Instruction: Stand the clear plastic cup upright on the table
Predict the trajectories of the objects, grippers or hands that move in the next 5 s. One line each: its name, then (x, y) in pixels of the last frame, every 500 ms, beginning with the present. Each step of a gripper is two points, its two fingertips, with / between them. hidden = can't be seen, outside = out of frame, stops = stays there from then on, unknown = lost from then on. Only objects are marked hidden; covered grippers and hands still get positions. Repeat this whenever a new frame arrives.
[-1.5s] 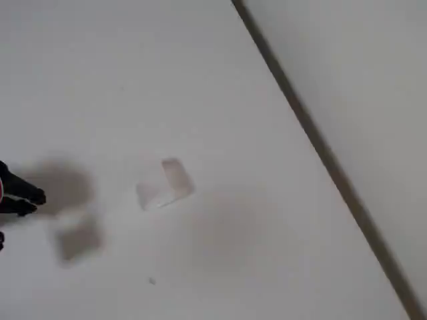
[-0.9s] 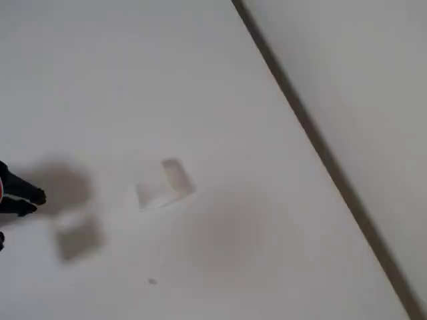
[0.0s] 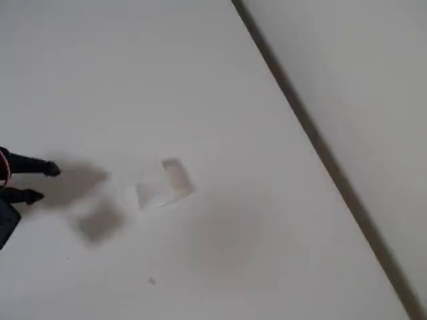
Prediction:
clear plastic cup: (153, 183) (153, 183) (153, 183) (153, 183) (152, 181) (146, 167) (141, 153) (141, 152) (143, 157) stops
black robot gripper: (60, 171)/(44, 196) (115, 161)/(85, 182) (171, 150)/(127, 169) (173, 162)/(137, 182) (172, 169)/(146, 191) (161, 156)/(151, 185) (150, 143)/(156, 178) (148, 141)/(161, 176) (135, 141)/(165, 180) (112, 129)/(157, 182) (90, 102)/(132, 178)

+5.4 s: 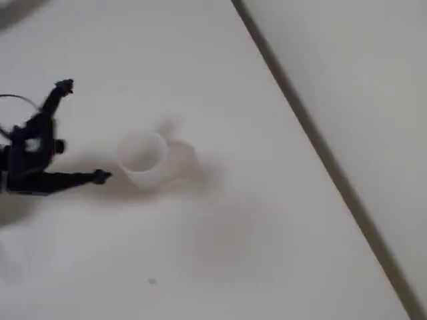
black robot gripper: (72, 81)/(111, 175) (52, 148)/(69, 195) (37, 202)/(35, 212) (36, 206)/(35, 216) stops

